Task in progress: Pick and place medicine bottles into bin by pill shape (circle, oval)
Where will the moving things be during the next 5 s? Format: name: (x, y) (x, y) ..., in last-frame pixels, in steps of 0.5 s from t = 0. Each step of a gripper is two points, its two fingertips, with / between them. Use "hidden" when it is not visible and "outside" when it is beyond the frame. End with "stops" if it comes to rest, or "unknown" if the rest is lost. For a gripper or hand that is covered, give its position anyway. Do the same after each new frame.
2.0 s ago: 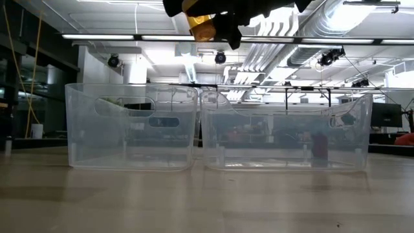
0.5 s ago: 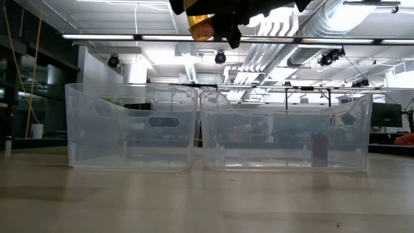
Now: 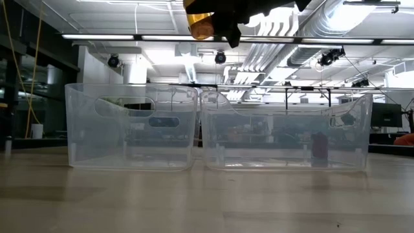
amber pill bottle: (199, 17) (196, 10) (191, 1) hidden hidden hidden hidden hidden hidden (191, 8) (193, 15)
robot's left gripper: outside outside (158, 15)/outside (186, 0)/outside outside outside outside outside outside (198, 22)/(198, 7) (193, 33)/(194, 22)
robot's right gripper: (185, 14)/(188, 28) (182, 6)/(185, 21) outside outside outside outside outside outside outside outside/(219, 2) (208, 0)/(209, 21)

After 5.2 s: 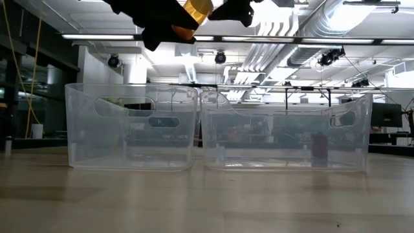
amber pill bottle: (193, 16) (197, 17) (201, 21) (201, 23) (214, 19) (255, 32) (275, 51) (280, 95) (285, 120) (287, 138) (285, 138)
robot's left gripper: (194, 32)/(194, 21) (198, 33)/(199, 22) (201, 37)/(203, 26) (201, 37)/(203, 26) (192, 38)/(193, 20) outside outside outside stops
robot's right gripper: outside/(207, 18) outside/(202, 19) (201, 3)/(202, 23) (201, 4)/(202, 21) (211, 2)/(211, 18) (261, 15)/(256, 32) (276, 29)/(271, 44) (273, 90)/(270, 94) (277, 103)/(275, 107) (280, 123)/(279, 126) (274, 114)/(273, 120)

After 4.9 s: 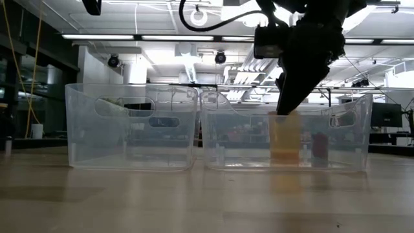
robot's right gripper: (277, 119)/(275, 123) (272, 72)/(269, 83) (275, 18)/(275, 45) outside/(268, 8) outside/(268, 8) outside/(268, 9) outside/(268, 13) stops

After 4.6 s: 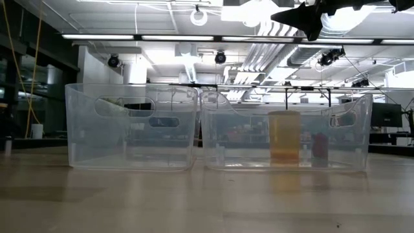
pale yellow pill bottle: hidden hidden hidden hidden hidden hidden hidden (146, 1) (149, 91) (147, 114) (140, 133)
robot's left gripper: outside outside outside outside outside outside outside outside (154, 73)/(147, 69) (151, 93)/(146, 89) (144, 111)/(138, 110)
robot's right gripper: outside/(269, 16) outside/(269, 16) outside/(269, 17) outside/(269, 17) outside/(269, 17) outside/(269, 17) outside/(269, 17) outside/(269, 18) outside/(269, 19) outside/(270, 21) outside/(270, 25)

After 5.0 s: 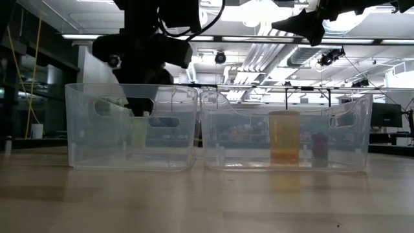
robot's left gripper: (144, 111)/(138, 110) (145, 111)/(137, 110) (147, 111)/(136, 109) (165, 77)/(157, 73) outside outside outside outside outside outside outside
robot's right gripper: outside/(270, 25) outside/(270, 25) outside/(270, 25) outside/(270, 25) outside/(270, 25) outside/(270, 23) outside/(272, 13) outside outside outside outside

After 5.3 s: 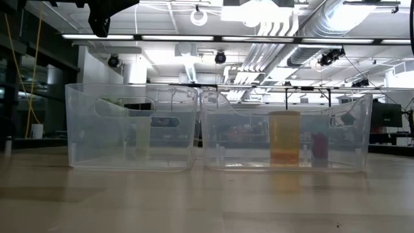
pink pill bottle: hidden hidden hidden hidden hidden hidden hidden hidden hidden (285, 8) (274, 10)
robot's left gripper: outside outside outside outside outside outside outside outside outside outside (265, 2)/outside
robot's right gripper: outside outside outside outside outside outside outside outside outside/(365, 6) outside/(283, 6) outside/(278, 8)

